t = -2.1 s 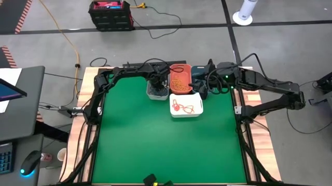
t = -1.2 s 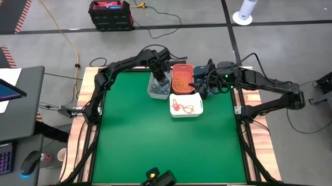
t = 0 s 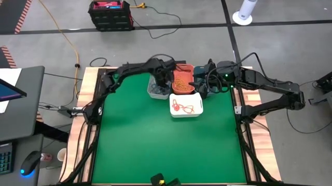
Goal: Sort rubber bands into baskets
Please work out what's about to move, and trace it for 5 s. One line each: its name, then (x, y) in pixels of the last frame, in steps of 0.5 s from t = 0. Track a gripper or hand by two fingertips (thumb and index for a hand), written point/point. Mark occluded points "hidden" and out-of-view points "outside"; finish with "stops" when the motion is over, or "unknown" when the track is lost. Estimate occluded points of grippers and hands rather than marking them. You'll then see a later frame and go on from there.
red rubber band: hidden hidden hidden hidden (159, 87) (157, 83) (158, 82) (158, 80) (162, 76) (163, 75) hidden
robot's left gripper: (163, 86)/(165, 91) (158, 83)/(161, 87) (157, 83)/(160, 88) (158, 87)/(159, 87) (160, 86)/(160, 86) (159, 79)/(159, 79) (160, 78)/(160, 78) (160, 75)/(160, 75) (165, 72)/(165, 72) (164, 70)/(164, 70) (158, 72)/(158, 72)
robot's right gripper: (189, 83)/(193, 76) (189, 83)/(193, 76) (189, 83)/(193, 76) (189, 83)/(193, 76) (189, 83)/(193, 76) (183, 85)/(186, 78) (168, 85)/(172, 79) (161, 85)/(165, 79) (161, 81)/(165, 75) (164, 77)/(164, 76) (163, 78)/(163, 78)

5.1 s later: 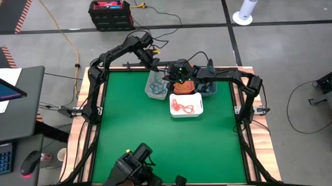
robot's left gripper: (157, 72)/(158, 72) (157, 73)/(160, 74) (157, 70)/(160, 72) (160, 67)/(163, 71) (166, 69)/(169, 73) (164, 77)/(166, 81) (148, 75)/(151, 79) (147, 83)/(150, 87) (146, 89)/(148, 92) (152, 87)/(154, 90) (153, 80)/(155, 84)
robot's right gripper: (163, 78)/(163, 78) (165, 80)/(165, 80) (180, 100)/(181, 100) (184, 106)/(185, 102) (191, 106)/(193, 100) (197, 103)/(201, 98) (190, 99)/(193, 94) (191, 101)/(195, 97) (195, 102)/(199, 98) (198, 100)/(202, 97) (198, 96)/(202, 94)

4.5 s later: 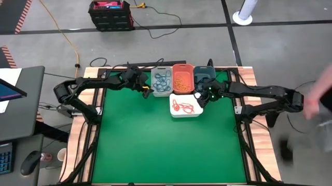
robot's left gripper: (152, 87)/(154, 90) (153, 80)/(155, 84) (160, 75)/(161, 78) (160, 76)/(161, 79) (155, 79)/(157, 82) (159, 93)/(160, 95) (158, 98)/(159, 99) (155, 104)/(155, 106) (148, 107)/(148, 108) (140, 105)/(140, 106) (134, 103)/(134, 104)
robot's right gripper: (198, 100)/(202, 97) (198, 96)/(202, 94) (197, 96)/(202, 93) (193, 91)/(196, 88) (201, 84)/(203, 81) (206, 86)/(207, 83) (204, 94)/(204, 92) (206, 95)/(206, 93) (206, 100)/(205, 98) (210, 100)/(208, 97) (211, 101)/(209, 98)

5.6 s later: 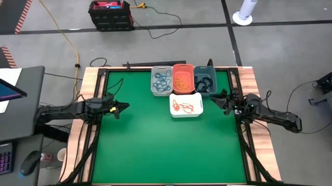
human hand: outside outside outside outside outside outside outside outside outside (15, 173)/(24, 162) (17, 167)/(28, 152)

